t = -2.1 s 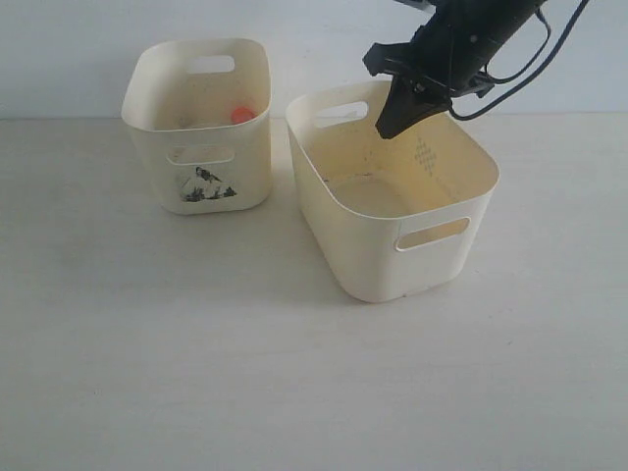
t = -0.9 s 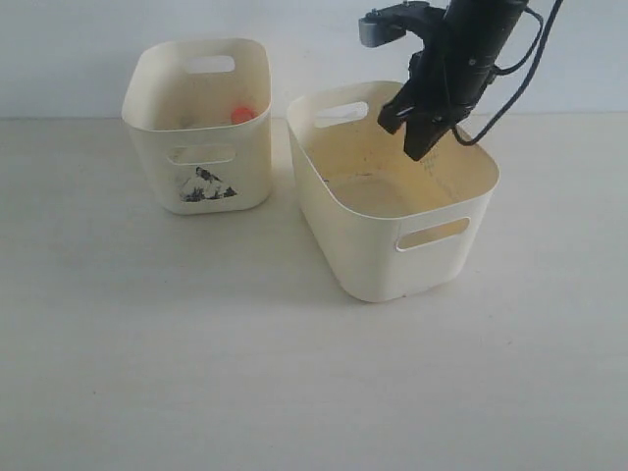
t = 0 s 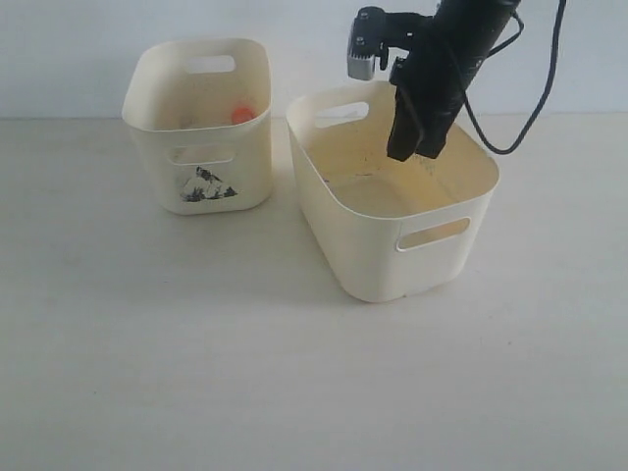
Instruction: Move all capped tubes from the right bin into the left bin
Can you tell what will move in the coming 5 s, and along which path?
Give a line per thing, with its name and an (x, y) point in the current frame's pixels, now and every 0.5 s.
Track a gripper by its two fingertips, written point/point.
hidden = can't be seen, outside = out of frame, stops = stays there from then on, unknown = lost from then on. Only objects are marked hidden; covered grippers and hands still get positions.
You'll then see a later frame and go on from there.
plain cream plastic bin: (391, 190) (391, 190) (391, 190) (391, 190) (391, 190) (452, 184) (434, 171) (403, 133) (405, 134) (406, 183) (399, 193)
clear tube with orange cap: hidden hidden hidden hidden hidden (414, 234) hidden (392, 135) (405, 149) (414, 196) (422, 199)
robot's right gripper: (395, 153)/(395, 153) (435, 77)/(435, 77) (454, 213)/(457, 192) (435, 233)/(439, 181) (426, 237)/(430, 189) (434, 217)/(434, 216) (433, 179)/(432, 179) (384, 72)/(384, 71) (385, 133)/(385, 133) (379, 183)/(379, 182) (369, 221)/(387, 192)

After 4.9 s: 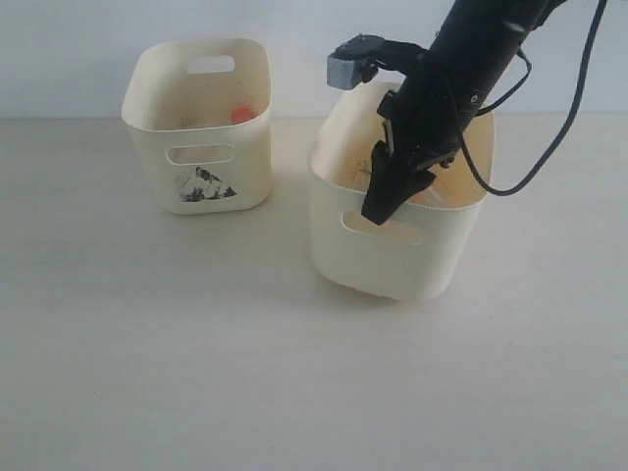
plain cream plastic bin: (400, 192) (394, 198) (392, 200) (392, 200) (394, 200) (404, 200) (413, 200) (419, 201) stops
clear tube with orange cap: (424, 200) (415, 193) (412, 193) (412, 193) (414, 193) (423, 194) (430, 196) (431, 193) (443, 151) (323, 103) (194, 55)
robot's right gripper: (370, 217)/(380, 199) (370, 178)/(393, 146) (340, 117)/(390, 115) (348, 146)/(386, 157) (350, 158)/(398, 172) (382, 176)/(431, 180) (395, 191)/(444, 190) (422, 208)/(451, 206) (426, 153)/(455, 150) outside (144, 10)/(176, 5)

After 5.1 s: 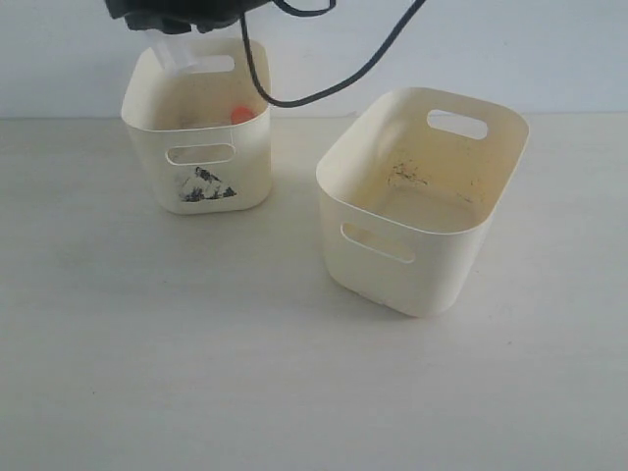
clear tube with orange cap: (168, 45) (150, 44) (143, 40) (145, 49) (182, 109) (192, 125) stops
robot's right gripper: (114, 9)/(148, 3) (293, 66)/(326, 54) (37, 66)/(62, 37) (119, 64)/(155, 49) (150, 51)/(150, 51) outside (237, 83)/(238, 83) outside outside outside outside

